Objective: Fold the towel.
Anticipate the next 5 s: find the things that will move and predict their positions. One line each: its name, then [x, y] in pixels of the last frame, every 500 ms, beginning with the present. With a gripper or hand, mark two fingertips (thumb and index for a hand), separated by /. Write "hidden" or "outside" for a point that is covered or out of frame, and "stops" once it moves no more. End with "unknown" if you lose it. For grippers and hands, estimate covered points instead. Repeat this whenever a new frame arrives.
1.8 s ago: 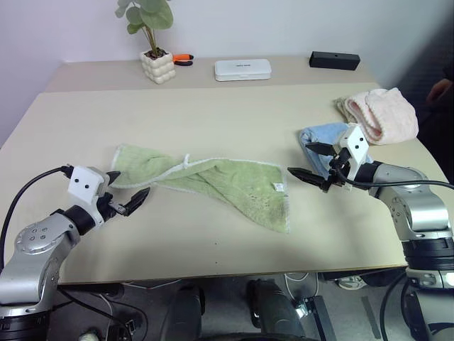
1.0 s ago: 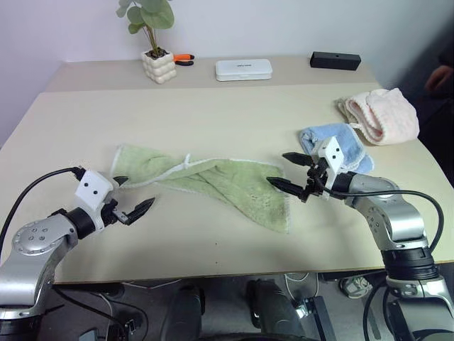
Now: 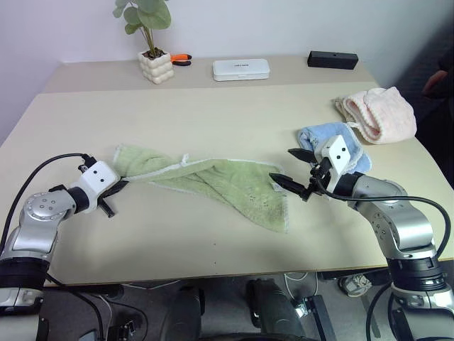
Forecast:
green towel: [214, 183] [213, 184] [207, 173] [196, 146] [184, 119] [192, 173] [195, 177] [194, 177] [188, 177] [181, 176] [177, 176]
left gripper: [127, 180]/[129, 181] [123, 186]/[125, 188] [117, 182]/[119, 184] [103, 164]/[105, 167] [89, 146]/[91, 149] [95, 189]/[97, 192] [112, 166]/[114, 168] [110, 155]/[122, 167] [104, 152]/[122, 167] [99, 150]/[122, 166] [92, 151]/[117, 164]
right gripper: [288, 150]/[269, 173] [283, 155]/[266, 172] [280, 154]/[273, 162] [288, 136]/[284, 141] [295, 118]/[295, 121] [294, 160]/[292, 165] [288, 156]/[285, 161] [287, 150]/[279, 166] [289, 155]/[276, 174] [291, 163]/[274, 183] [291, 168]/[273, 189]
human hand: [430, 93]/[423, 93] [429, 94]/[422, 94] [427, 91]/[420, 91] [423, 85]/[416, 85] [419, 79]/[411, 80] [421, 87]/[415, 88] [419, 87]/[412, 88] stops

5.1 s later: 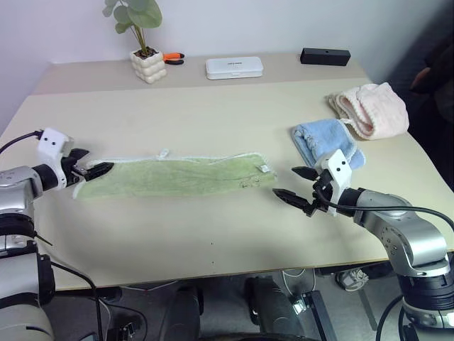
green towel: [177, 176] [179, 176] [180, 176] [177, 176] [201, 173] [217, 173] [216, 174] [218, 174] [208, 175] [201, 175] [200, 175]
left gripper: [89, 151]/[114, 163] [93, 157]/[118, 176] [137, 177]/[160, 200] [171, 188]/[190, 214] [182, 191]/[202, 217] [186, 190]/[206, 215] [190, 191]/[210, 216] [192, 188]/[212, 212] [181, 187]/[202, 210] [180, 187]/[202, 210] [175, 190]/[199, 210]
right gripper: [291, 168]/[272, 189] [284, 186]/[265, 202] [277, 192]/[261, 198] [271, 178]/[265, 174] [291, 166]/[288, 162] [300, 176]/[294, 167] [300, 188]/[296, 181] [302, 181]/[299, 176] [262, 177]/[261, 178] [228, 182]/[227, 185] [239, 157]/[237, 160]

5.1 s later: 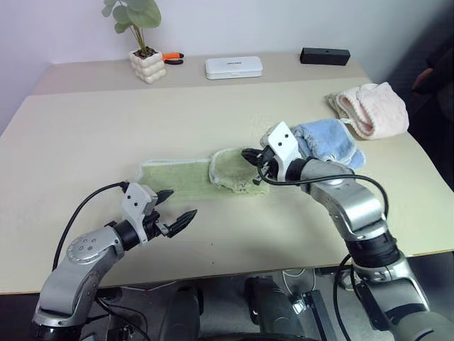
green towel: [199, 175] [201, 175] [203, 176] [201, 177] [199, 177] [202, 176] [204, 175] [204, 175] [206, 175] [184, 171] [195, 167]
left gripper: [174, 191]/[198, 210] [151, 195]/[179, 202] [150, 188]/[162, 181] [145, 185]/[150, 175] [136, 187]/[140, 178] [133, 186]/[135, 179] [134, 190]/[137, 185] [135, 194]/[140, 185] [140, 185]/[143, 180] [113, 158]/[114, 156] [187, 145]/[189, 146]
right gripper: [243, 151]/[241, 153] [231, 172]/[230, 175] [227, 147]/[219, 173] [227, 144]/[218, 175] [228, 148]/[220, 179] [226, 149]/[218, 180] [225, 149]/[216, 180] [225, 150]/[216, 181] [224, 150]/[216, 182] [229, 157]/[218, 187] [236, 161]/[225, 189]
human hand: [418, 89]/[411, 90] [419, 90]/[412, 90] [423, 92]/[416, 93] [422, 91]/[415, 92] [419, 91]/[412, 92] [424, 93]/[417, 94] [428, 95]/[421, 96] [428, 95]/[421, 96] [431, 97]/[424, 98] [429, 97]/[422, 98] [426, 94]/[419, 95]

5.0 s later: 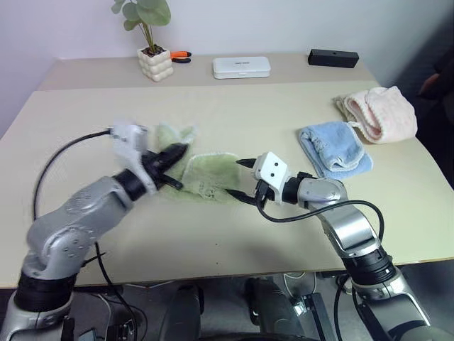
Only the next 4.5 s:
green towel: [195, 167] [211, 173] [218, 175] [213, 175] [215, 175] [214, 178] [214, 178] [172, 175] [98, 172] [52, 172]
left gripper: [187, 145]/[189, 146] [229, 182]/[231, 184] [250, 183]/[253, 185] [219, 178]/[230, 186] [201, 165]/[202, 167] [207, 178]/[208, 181] [171, 179]/[189, 179] [141, 184]/[155, 180] [88, 187]/[93, 182] [57, 190]/[56, 184]
right gripper: [236, 161]/[225, 189] [245, 162]/[233, 188] [255, 163]/[243, 188] [254, 158]/[248, 181] [240, 150]/[238, 153] [231, 168]/[228, 174] [237, 169]/[228, 197] [239, 168]/[228, 202] [242, 167]/[231, 200] [243, 166]/[232, 198]

